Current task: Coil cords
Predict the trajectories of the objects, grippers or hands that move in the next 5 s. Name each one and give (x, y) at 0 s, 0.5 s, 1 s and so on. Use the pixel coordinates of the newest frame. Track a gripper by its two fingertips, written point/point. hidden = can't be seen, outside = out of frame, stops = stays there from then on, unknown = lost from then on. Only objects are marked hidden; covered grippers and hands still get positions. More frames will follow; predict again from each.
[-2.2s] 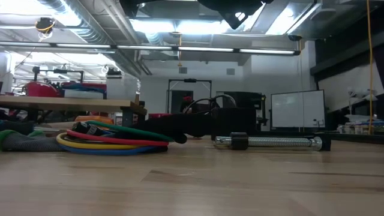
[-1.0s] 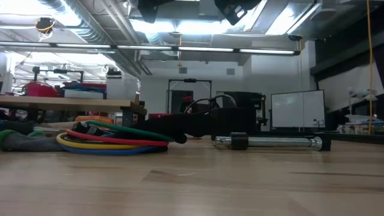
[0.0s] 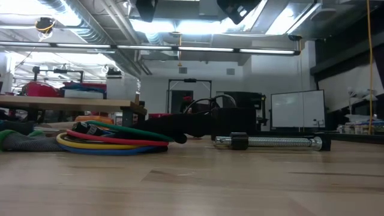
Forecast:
black bundle with white bands: hidden (190, 1) (191, 52) (192, 91) (192, 119) (191, 124) (190, 125) (190, 125) (188, 126) stops
robot's left gripper: outside outside (177, 67)/(177, 67) (184, 99)/(184, 99) (183, 128)/(183, 128) (172, 145)/(172, 145) (174, 146)/(174, 146) (173, 146)/(173, 146) (164, 153)/(164, 153) (163, 153)/(168, 149) (159, 155)/(169, 146)
robot's right gripper: outside outside outside outside outside outside outside outside (299, 25)/(296, 31) (289, 54)/(287, 59) (289, 64)/(287, 68)

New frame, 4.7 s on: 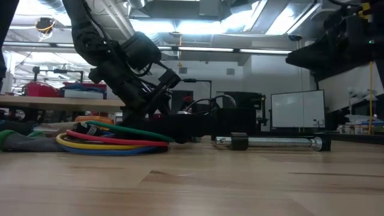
green cord: hidden hidden (193, 137) (185, 134) (166, 128) (148, 122) (134, 117) (125, 114) (120, 118) (116, 122) (114, 124)
robot's left gripper: (161, 154)/(170, 147) (156, 154)/(164, 147) (156, 149)/(161, 145) (152, 141)/(153, 140) (139, 132)/(139, 131) (137, 132)/(139, 130) (113, 140)/(121, 134) (88, 140)/(96, 135) (110, 87)/(114, 78) (110, 35)/(108, 25) (98, 9)/outside
robot's right gripper: (288, 56)/(286, 60) (290, 71)/(288, 74) (290, 71)/(288, 75) (291, 73)/(289, 76) (292, 78)/(290, 81) (292, 78)/(290, 82) (292, 79)/(290, 82) (294, 84)/(292, 86) stops

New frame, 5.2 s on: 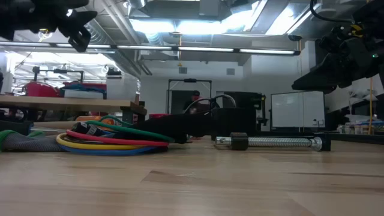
robot's left gripper: (95, 14)/(88, 4) (91, 21)/(82, 12) (101, 40)/(94, 35) (105, 70)/(101, 66) (105, 73)/(103, 69) (105, 73)/(103, 69) (105, 73)/(103, 69) (105, 67)/(102, 63) (104, 55)/(101, 51) stops
robot's right gripper: (294, 84)/(292, 87) (294, 84)/(292, 87) (294, 85)/(292, 87) (293, 90)/(293, 91) (296, 96)/(295, 96) (296, 96)/(295, 96) (296, 86)/(295, 88) (296, 75)/(295, 77) (298, 65)/(297, 69) (300, 57)/(299, 61) (300, 59)/(298, 63)

